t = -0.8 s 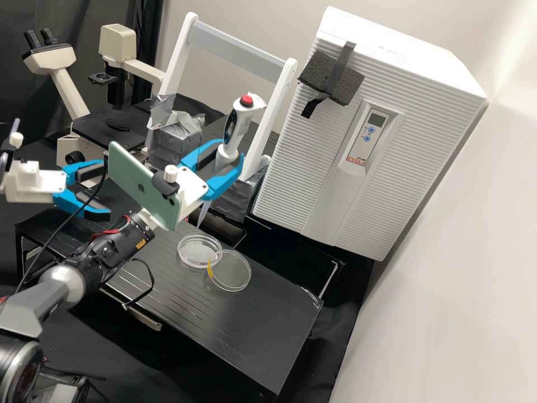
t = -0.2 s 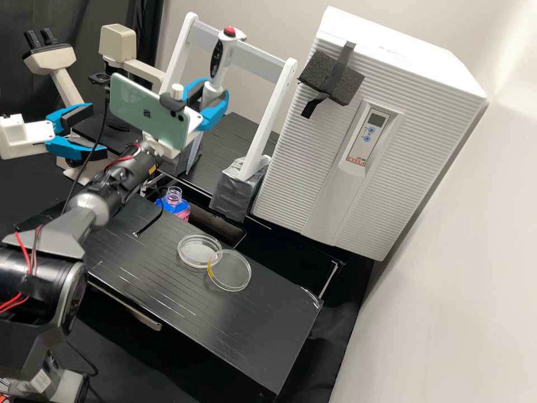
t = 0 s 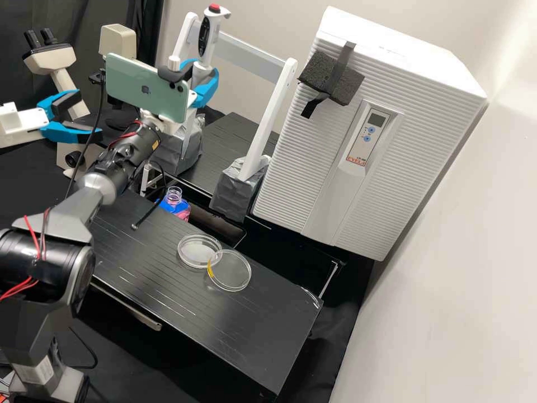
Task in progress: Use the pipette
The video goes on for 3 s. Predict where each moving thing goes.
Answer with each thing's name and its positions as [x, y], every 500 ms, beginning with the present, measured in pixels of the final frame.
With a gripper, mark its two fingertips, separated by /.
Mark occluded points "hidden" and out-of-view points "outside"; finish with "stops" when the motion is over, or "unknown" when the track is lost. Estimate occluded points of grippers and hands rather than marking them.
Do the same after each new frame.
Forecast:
white pipette with red button: [201, 66] [204, 66] [211, 66] [217, 75] [219, 80] [221, 85] [219, 90]
robot's left gripper: [85, 132]/[69, 96] [81, 118]/[57, 83] [83, 120]/[61, 83] [84, 122]/[63, 85] [85, 126]/[66, 88] [88, 127]/[69, 89] [89, 127]/[71, 89]
robot's right gripper: [214, 72]/[193, 63] [218, 70]/[198, 63] [223, 70]/[203, 63] [230, 77]/[211, 68] [229, 81]/[210, 72] [230, 91]/[211, 81] [233, 92]/[214, 83]

